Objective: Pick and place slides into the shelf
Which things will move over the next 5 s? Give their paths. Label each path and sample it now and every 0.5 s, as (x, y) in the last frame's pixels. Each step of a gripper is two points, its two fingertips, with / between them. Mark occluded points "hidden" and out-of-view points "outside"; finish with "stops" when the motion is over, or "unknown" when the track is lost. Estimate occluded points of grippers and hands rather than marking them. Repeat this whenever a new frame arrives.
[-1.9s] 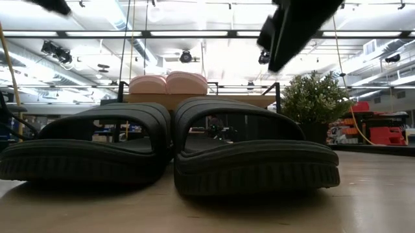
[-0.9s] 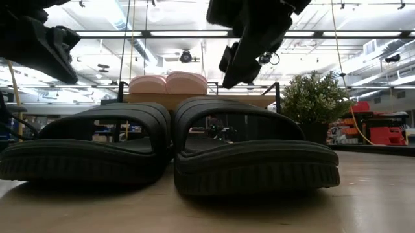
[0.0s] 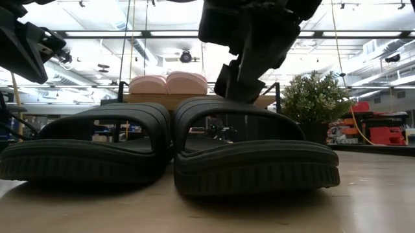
black slide sandal: (253, 149) (253, 149) (253, 149) (253, 149) (253, 149) (253, 149) (240, 129) (220, 72) (206, 5) (223, 5) (240, 5)
robot's left gripper: (41, 81)/(36, 80) (40, 81)/(36, 80) (43, 81)/(38, 80) (45, 80)/(39, 79) (45, 80)/(39, 78) (44, 80)/(38, 78) (44, 80)/(37, 78) (57, 76)/(54, 75) (105, 40)/(105, 40) (113, 25)/(114, 24) (138, 11)/(139, 10)
robot's right gripper: (240, 81)/(226, 107) (248, 94)/(232, 113) (266, 83)/(243, 98) (237, 78)/(223, 98) (217, 69)/(206, 90) (225, 92)/(213, 117) (227, 92)/(226, 93) (227, 26)/(227, 27) outside outside outside

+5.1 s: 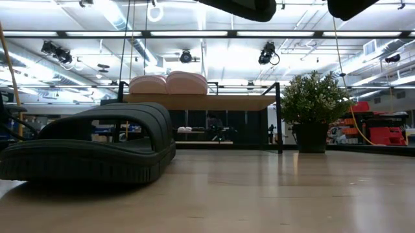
black slide sandal: (243, 5) (257, 3) (247, 3) (237, 3) (240, 3) (242, 2) (241, 1) (227, 5) (232, 3) (225, 6) (218, 8)

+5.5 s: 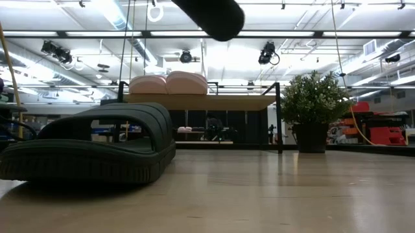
black slide sandal: (211, 11) (210, 32) (208, 38) (207, 25) (217, 17) (215, 25) (210, 26) (212, 18) (214, 10) stops
robot's left gripper: outside outside (196, 18)/(196, 16) outside outside (206, 13)/(206, 9) (204, 16)/(204, 12) (206, 7)/(206, 1) (204, 11)/(204, 6) (207, 8)/(207, 3) (207, 6)/(207, 1)
robot's right gripper: outside outside outside outside outside outside (238, 31)/(235, 21) (243, 45)/(236, 29) (244, 13)/outside (235, 17)/(230, 3) (231, 27)/(222, 5)

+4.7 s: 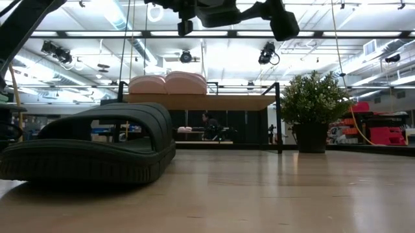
black slide sandal: (217, 9) (216, 6) (217, 7) (220, 8) (222, 19) (223, 43) (225, 65) (223, 70) (222, 70) (222, 76) (222, 79)
robot's left gripper: (207, 7)/(207, 2) (206, 6)/(206, 1) (207, 6)/(207, 1) (208, 11)/(208, 3) outside outside outside outside (163, 6)/(163, 5) outside outside
robot's right gripper: (231, 21)/(225, 5) (235, 34)/(224, 8) (229, 30)/(222, 11) (225, 22)/(223, 15) (226, 27)/(225, 21) (219, 45)/(218, 39) (223, 65)/(222, 61) (223, 66)/(221, 62) (222, 66)/(221, 62) (223, 73)/(222, 69) (224, 76)/(222, 72)

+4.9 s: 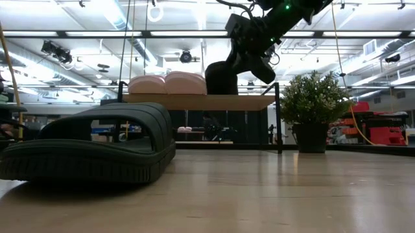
black slide sandal: (222, 78) (222, 80) (220, 80) (221, 81) (222, 83) (222, 86) stops
robot's right gripper: (224, 75)/(222, 71) (224, 78)/(223, 74) (222, 78)/(221, 75) (223, 81)/(221, 75) (227, 87)/(224, 81) (229, 89)/(226, 83) (227, 89)/(225, 84) (228, 89)/(226, 84) (227, 88)/(226, 84) (223, 75)/(221, 71) (238, 49)/(233, 54)

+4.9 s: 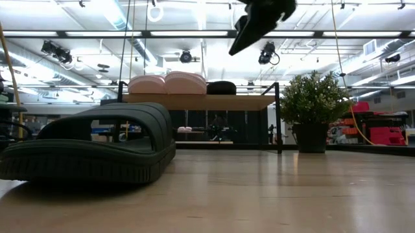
black slide sandal: (91, 146) (91, 146) (91, 146) (91, 146) (91, 146) (91, 146) (91, 146) (91, 146) (104, 130) (126, 104) (147, 44)
robot's left gripper: outside outside (126, 41)/(125, 39) (106, 45)/(104, 42) (92, 35)/(90, 32) (76, 22)/(74, 20) (66, 14)/(63, 11) (66, 14)/(63, 11) (66, 14)/(63, 11) (65, 16)/(63, 14) (67, 18)/(65, 15)
robot's right gripper: (233, 50)/(229, 54) (232, 46)/(229, 58) (221, 60)/(222, 63) (203, 62)/(204, 75) (169, 67)/(169, 88) (114, 72)/(121, 96) (122, 94)/(130, 114) (126, 94)/(135, 118) (120, 105)/(122, 110) (130, 77)/(130, 79) (164, 5)/(164, 6)

